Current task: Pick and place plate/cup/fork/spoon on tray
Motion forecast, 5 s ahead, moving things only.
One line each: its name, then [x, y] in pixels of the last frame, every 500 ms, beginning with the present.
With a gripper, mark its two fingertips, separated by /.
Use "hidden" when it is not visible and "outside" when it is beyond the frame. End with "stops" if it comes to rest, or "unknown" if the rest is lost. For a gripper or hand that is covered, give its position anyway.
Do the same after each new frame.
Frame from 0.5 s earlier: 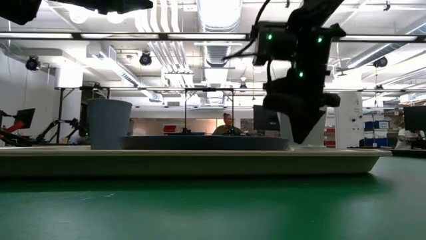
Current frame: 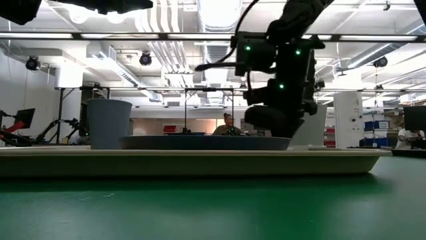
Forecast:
robot's left gripper: [141, 3]/[147, 3] [141, 3]/[147, 3] [141, 3]/[147, 3] [141, 3]/[147, 3] [141, 3]/[147, 3] [141, 3]/[147, 3] [141, 3]/[147, 3] [141, 3]/[147, 3] outside [80, 23]/[79, 22] [80, 30]/[79, 30]
robot's right gripper: [278, 148]/[278, 148] [269, 131]/[269, 131] [277, 145]/[277, 145] [268, 148]/[268, 148] [286, 124]/[286, 124] [306, 153]/[306, 153] [290, 145]/[290, 145] [274, 113]/[274, 113] [254, 44]/[254, 44] [294, 49]/[294, 49] [320, 47]/[320, 47]

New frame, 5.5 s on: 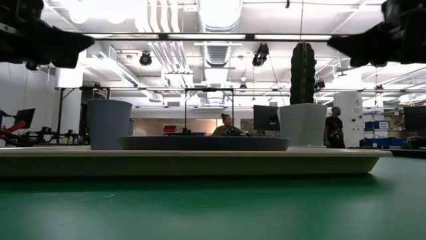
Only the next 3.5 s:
robot's left gripper: [88, 41]/[88, 40] [93, 48]/[93, 48] [95, 54]/[94, 54] [95, 58]/[94, 58] [95, 61]/[95, 61] [96, 67]/[95, 67] [96, 72]/[96, 72] [96, 78]/[96, 78]
robot's right gripper: [328, 46]/[328, 46] [340, 31]/[340, 31] [340, 40]/[340, 40] [339, 59]/[339, 59] [339, 64]/[339, 64] stops

